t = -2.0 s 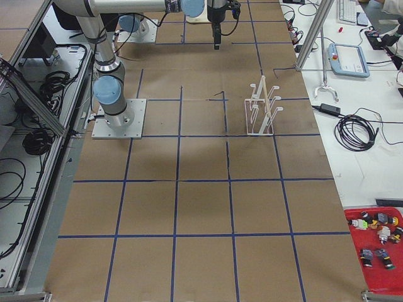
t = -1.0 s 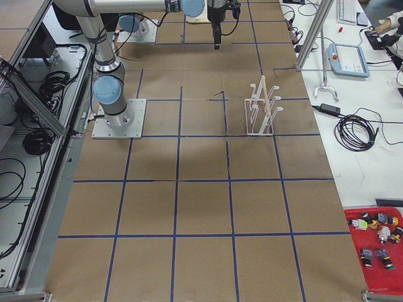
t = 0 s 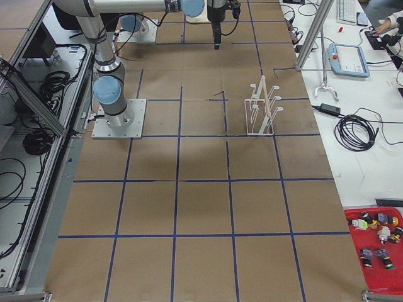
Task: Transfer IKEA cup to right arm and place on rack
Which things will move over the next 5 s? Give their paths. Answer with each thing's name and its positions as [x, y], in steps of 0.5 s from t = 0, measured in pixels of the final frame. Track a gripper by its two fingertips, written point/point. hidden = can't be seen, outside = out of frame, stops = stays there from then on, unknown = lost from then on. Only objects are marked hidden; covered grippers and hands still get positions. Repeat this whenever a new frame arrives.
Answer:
robot's left gripper: outside outside outside outside/[212, 0] [213, 5]/[214, 11] [213, 8]/[213, 14] [213, 9]/[213, 15] [214, 12]/[214, 12] [214, 3]/[214, 3] outside outside
robot's right gripper: [215, 37]/[217, 49] [215, 37]/[217, 49] [215, 36]/[217, 48] [215, 37]/[217, 49] [215, 37]/[217, 49] [215, 36]/[217, 48] [222, 34]/[224, 46] [229, 32]/[231, 45] [233, 16]/[236, 32] [238, 13]/[234, 31] [237, 7]/[231, 26]

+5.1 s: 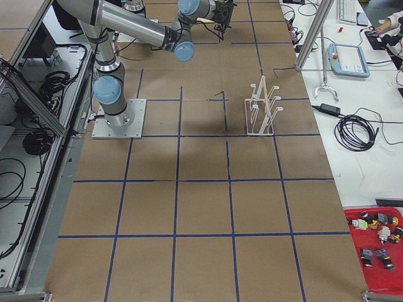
light blue cup: hidden hidden [243, 5] [242, 10] [240, 16] [239, 19] stops
robot's left gripper: outside outside outside [235, 13]/[235, 13] [233, 18]/[232, 18] stops
robot's right gripper: [236, 7]/[231, 26] [239, 6]/[233, 25] [240, 5]/[235, 24] [240, 8]/[235, 26] [241, 13]/[234, 30] [242, 18]/[234, 34] [240, 17]/[232, 32] [242, 14]/[233, 28] [246, 14]/[237, 27] stops

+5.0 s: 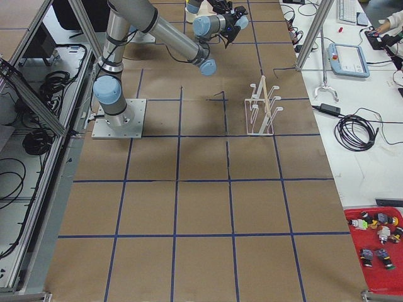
light blue cup: [241, 20] [241, 20] [241, 20] [241, 20] [253, 24] [267, 33] [285, 61] [286, 71] [283, 78] [279, 84] [276, 90]
robot's left gripper: [233, 17]/[233, 17] [234, 17]/[233, 17] [237, 15]/[230, 17] [239, 9]/[227, 12] outside/[232, 2] outside outside/[258, 2] outside/[241, 4] outside outside outside
robot's right gripper: [247, 14]/[239, 27] [246, 15]/[240, 25] [246, 14]/[240, 25] [248, 14]/[241, 25] [261, 18]/[257, 31] [276, 30]/[278, 43] [288, 56]/[293, 66] [289, 67]/[295, 75] [285, 76]/[291, 84] [282, 78]/[287, 87] [280, 75]/[287, 88]

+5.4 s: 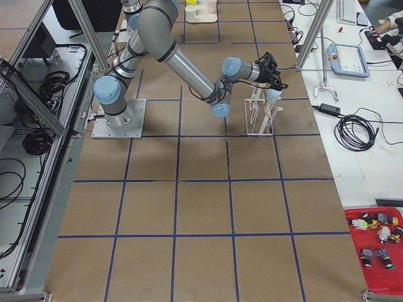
cream white cup: [191, 13] [191, 13] [191, 13] [191, 13] [191, 13] [191, 13] [192, 11] [195, 3] hidden hidden hidden
robot's left gripper: outside outside outside/[191, 6] [191, 10]/[190, 17] [191, 9]/[190, 16] [192, 10]/[191, 14] [193, 10]/[193, 10] outside outside outside outside
robot's right gripper: [281, 74]/[288, 86] [283, 52]/[290, 66] [270, 26]/[272, 45] [258, 14]/[255, 33] [255, 10]/[250, 28] stops

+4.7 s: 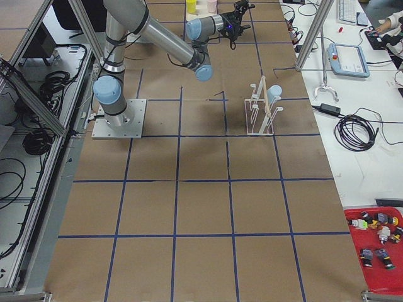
cream white cup: hidden hidden [255, 1] [251, 4] [246, 9] [241, 14] stops
robot's left gripper: outside outside outside [239, 6]/[238, 6] [235, 11]/[235, 11] stops
robot's right gripper: [255, 8]/[251, 26] [255, 9]/[250, 26] [255, 16]/[250, 33] [256, 22]/[250, 38] [256, 26]/[249, 41] [254, 21]/[246, 35] [252, 19]/[244, 33] [252, 16]/[243, 29] [251, 14]/[242, 27] stops

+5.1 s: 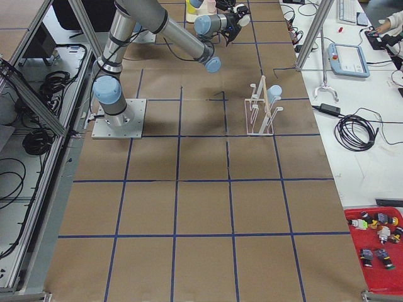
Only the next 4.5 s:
cream white cup: [242, 16] [242, 16] [241, 16] [242, 16] [244, 16] [254, 23] [266, 34] [278, 61] [288, 84] [291, 97]
robot's left gripper: [235, 14]/[235, 14] [235, 14]/[235, 14] [236, 13]/[234, 13] [240, 9]/[229, 11] outside outside outside outside outside outside
robot's right gripper: [250, 13]/[242, 25] [249, 13]/[243, 23] [249, 13]/[243, 22] [249, 12]/[243, 22] [252, 13]/[246, 22] [266, 20]/[260, 31] [275, 29]/[273, 43] [283, 53]/[286, 64] [292, 80]/[297, 91] [295, 95]/[299, 105]

